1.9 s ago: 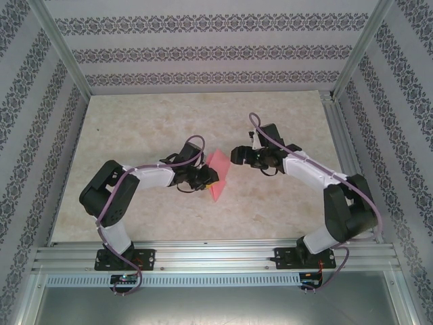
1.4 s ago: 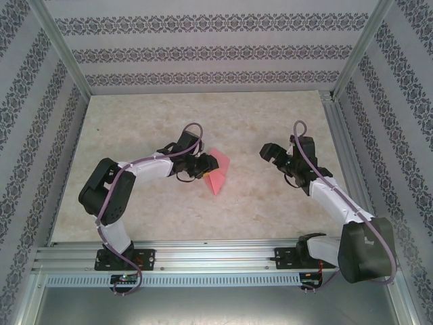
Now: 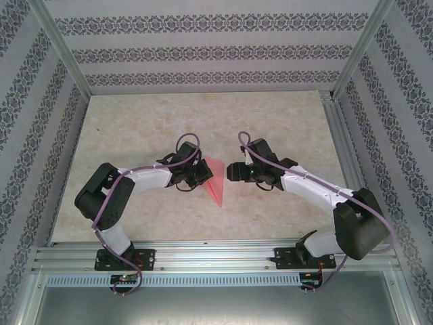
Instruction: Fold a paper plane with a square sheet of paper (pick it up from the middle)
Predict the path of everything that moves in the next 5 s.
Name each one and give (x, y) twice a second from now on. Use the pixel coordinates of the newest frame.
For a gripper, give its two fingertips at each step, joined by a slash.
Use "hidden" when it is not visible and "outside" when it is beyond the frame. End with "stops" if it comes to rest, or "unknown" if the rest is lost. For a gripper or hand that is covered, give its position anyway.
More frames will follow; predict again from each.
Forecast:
robot's left gripper: (211, 177)/(211, 177) (210, 175)/(211, 174) (210, 175)/(210, 175) (209, 175)/(210, 175) (208, 175)/(209, 175) (208, 176)/(209, 175) (207, 177)/(208, 175) (202, 178)/(208, 172) (198, 171)/(206, 164) (201, 177)/(207, 171) (208, 172)/(210, 170)
robot's right gripper: (229, 174)/(243, 174) (212, 186)/(220, 185) (212, 187)/(220, 185) (209, 186)/(219, 183) (209, 185)/(217, 183) (207, 187)/(218, 184) (211, 185)/(215, 183) (214, 183)/(214, 183) (210, 182)/(210, 182) (209, 185)/(210, 185) (211, 185)/(215, 185)

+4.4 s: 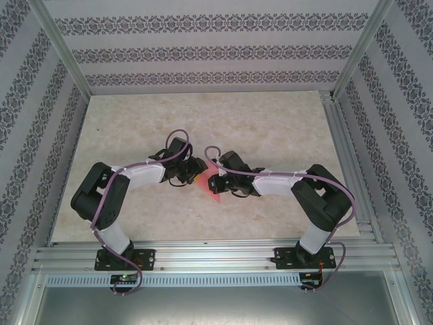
robot's left gripper: (199, 176)/(205, 170) (208, 172)/(209, 170) (208, 171)/(210, 169) (208, 172)/(211, 170) (209, 171)/(211, 169) (208, 174)/(210, 171) (208, 174)/(210, 172) (208, 173)/(210, 171) (208, 172)/(211, 169) (203, 166)/(208, 160) (207, 168)/(210, 165)
robot's right gripper: (209, 185)/(209, 185) (211, 185)/(213, 185) (207, 182)/(216, 180) (205, 184)/(218, 182) (206, 185)/(216, 181) (208, 187)/(216, 184) (210, 193)/(219, 190) (212, 193)/(216, 191) (213, 190)/(213, 190) (212, 190)/(212, 190) (215, 186)/(215, 186)

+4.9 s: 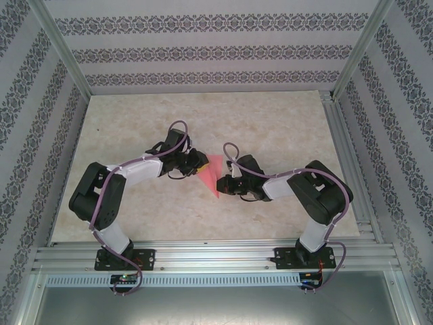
pink folded paper: (211, 173) (214, 171) (217, 168) (220, 167) (221, 167) (222, 167) (222, 167) (222, 167) (223, 165) (223, 165) (220, 168)
robot's left gripper: (205, 167)/(208, 164) (212, 172)/(213, 171) (217, 170)/(218, 169) (218, 170)/(220, 168) (218, 170)/(219, 169) (221, 169)/(222, 168) stops
robot's right gripper: (215, 188)/(215, 188) (217, 185)/(217, 185) (218, 184)/(218, 184) (219, 183)/(219, 183) (222, 182)/(222, 182) (223, 183)/(223, 183) (222, 177)/(225, 179) (225, 176)/(227, 177) (222, 176)/(226, 178) stops

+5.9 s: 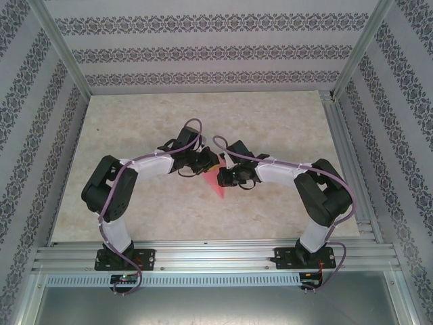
robot's left gripper: (217, 165)/(219, 164) (210, 172)/(212, 170) (212, 173)/(214, 171) (215, 172)/(217, 171) (218, 171)/(220, 170) (219, 172)/(221, 170) stops

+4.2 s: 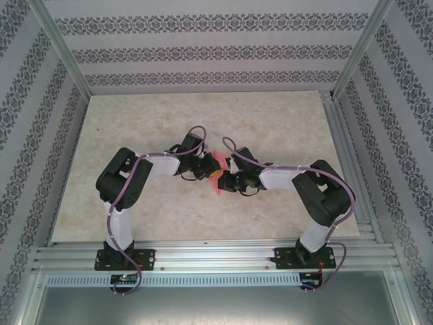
robot's right gripper: (218, 187)/(218, 187) (219, 187)/(219, 187) (219, 187)/(219, 187) (224, 181)/(226, 182) (221, 183)/(223, 184) (218, 180)/(218, 180) (220, 183)/(221, 183) (220, 182)/(221, 182) (218, 187)/(219, 188) (216, 184)/(217, 184) (218, 190)/(219, 191)

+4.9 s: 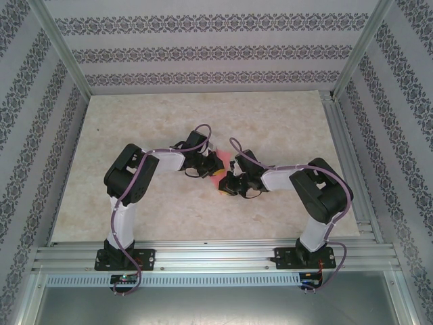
pink folded paper: (219, 169) (220, 169) (220, 169) (221, 165) (219, 156) (216, 156) (213, 163) stops
robot's left gripper: (222, 171)/(224, 170) (222, 171)/(224, 170) (223, 169)/(225, 168) (225, 165)/(227, 163) (222, 152)/(225, 151) (219, 156)/(222, 154) (216, 160)/(218, 158) (215, 161)/(217, 158) (212, 150)/(215, 147) stops
robot's right gripper: (218, 190)/(219, 191) (218, 190)/(219, 191) (217, 191)/(218, 191) (218, 191)/(218, 191) (218, 191)/(218, 191) (225, 178)/(226, 178) (216, 170)/(216, 170) (214, 176)/(214, 176) stops

